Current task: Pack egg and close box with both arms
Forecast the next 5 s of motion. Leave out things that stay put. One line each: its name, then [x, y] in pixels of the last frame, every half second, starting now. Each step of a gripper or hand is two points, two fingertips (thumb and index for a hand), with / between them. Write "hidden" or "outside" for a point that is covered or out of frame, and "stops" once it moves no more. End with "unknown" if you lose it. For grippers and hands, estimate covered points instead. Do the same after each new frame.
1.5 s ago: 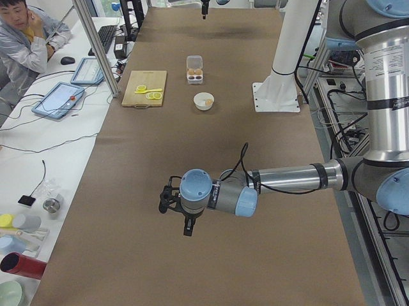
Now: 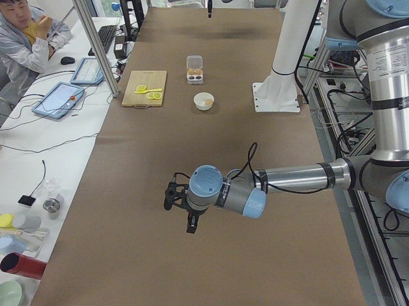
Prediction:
hand on the left: [37, 21]/[43, 15] [35, 20]/[38, 14] [32, 19]/[33, 13] [26, 27]/[27, 24] [18, 38]/[20, 38] [10, 25]/[8, 18] [12, 20]/[12, 12] [16, 18]/[20, 10] [23, 30]/[27, 25] [30, 44]/[33, 42] [37, 57]/[40, 59]
hand on the right: [48, 47]/[47, 51] [48, 46]/[46, 51] [47, 46]/[46, 50] [44, 46]/[41, 50] [40, 46]/[35, 49] [41, 46]/[37, 49] [42, 46]/[39, 49] [43, 46]/[41, 49] [42, 45]/[38, 48] [41, 44]/[36, 46] [39, 43]/[33, 45]
robot's left gripper: [190, 227]/[194, 204] [191, 213]/[193, 190] [190, 177]/[188, 157] [191, 136]/[186, 121] [200, 103]/[193, 92] [205, 100]/[198, 91] [210, 102]/[203, 94] [209, 103]/[203, 96] stops
robot's right gripper: [210, 20]/[210, 16] [208, 20]/[208, 16] [207, 21]/[206, 17] [207, 23]/[206, 19] [206, 25]/[205, 22] stops

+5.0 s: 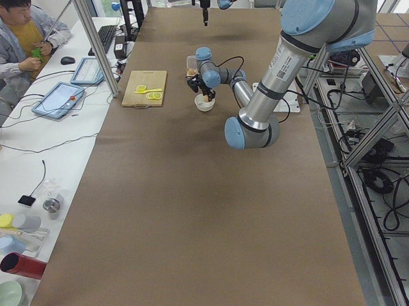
brown egg: [206, 98] [199, 88] [192, 77] [187, 69] [184, 67] [183, 66] [186, 66] [189, 68] [191, 69] [194, 68] [196, 69]
hand on the left: [38, 59]/[41, 61] [38, 60]/[42, 61] [39, 61]/[43, 62] [39, 61]/[43, 63] [37, 61]/[41, 63] [35, 61]/[40, 64] [35, 62]/[40, 64] [32, 62]/[37, 64] [29, 61]/[34, 64] stops
robot's left gripper: [210, 102]/[205, 96] [204, 89]/[200, 83] [196, 77]/[194, 70] [186, 72]/[189, 65] [183, 68]/[188, 63] [184, 68]/[189, 65] [184, 68]/[189, 67] [187, 71]/[192, 70] [192, 71]/[198, 70] stops

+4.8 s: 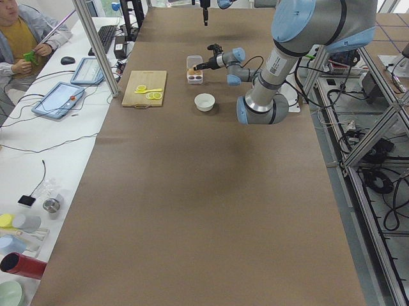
brown egg: [195, 68] [196, 71] [198, 74] stops
robot's left gripper: [194, 70]/[200, 69] [194, 69]/[200, 69] [194, 67]/[202, 67] [192, 58]/[199, 54] [179, 79]/[185, 72] [165, 106]/[170, 97] [156, 136]/[160, 122] [157, 158]/[161, 141] [157, 160]/[162, 142] [157, 160]/[162, 142] [160, 172]/[166, 154]
robot's right gripper: [206, 28]/[205, 25] [206, 28]/[205, 24] [205, 28]/[204, 24] [203, 28]/[203, 25] [200, 28]/[199, 24] [195, 30]/[194, 26] [194, 43]/[194, 41] [194, 59]/[194, 59] [192, 66]/[192, 66] [185, 43]/[185, 43] [187, 24]/[187, 24]

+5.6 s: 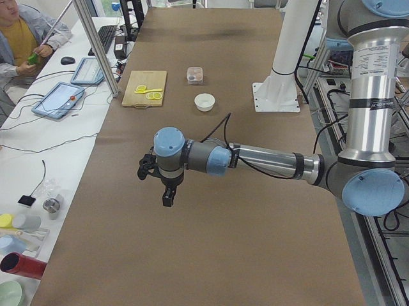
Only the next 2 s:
robot's left gripper: [172, 207]/[178, 186] [180, 223]/[186, 200] [184, 228]/[188, 204] [183, 227]/[188, 204] [182, 225]/[187, 201]

